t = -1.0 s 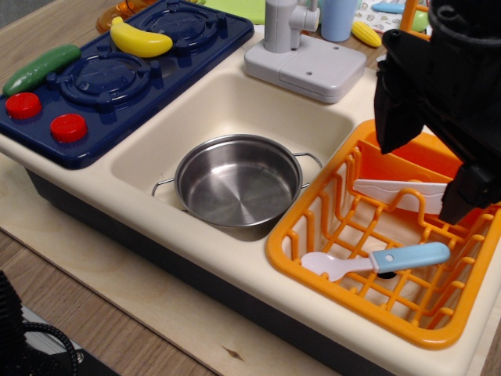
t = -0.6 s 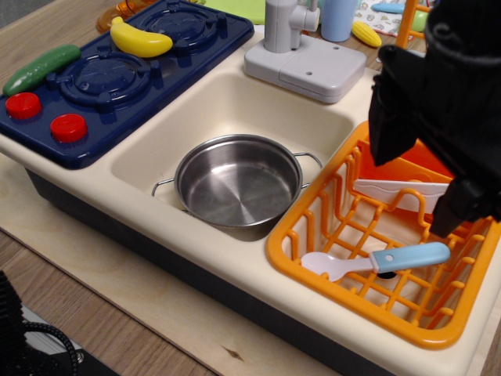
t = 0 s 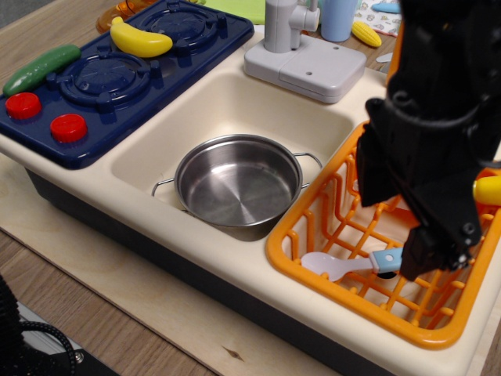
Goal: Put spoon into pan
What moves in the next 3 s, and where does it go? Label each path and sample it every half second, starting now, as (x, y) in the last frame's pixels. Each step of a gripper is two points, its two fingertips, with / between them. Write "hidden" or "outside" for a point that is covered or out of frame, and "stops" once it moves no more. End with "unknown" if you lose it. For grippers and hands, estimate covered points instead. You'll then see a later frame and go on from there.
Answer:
toy spoon with light blue handle: (378, 261) (378, 261) (378, 261) (376, 259) (400, 214) (338, 120) (290, 123)
black robot gripper: (366, 204)/(409, 277) (364, 228)/(401, 296) (359, 233)/(391, 290) (372, 256)/(386, 283) (394, 212)/(407, 232) (337, 123)/(344, 143) (290, 128)/(294, 146)

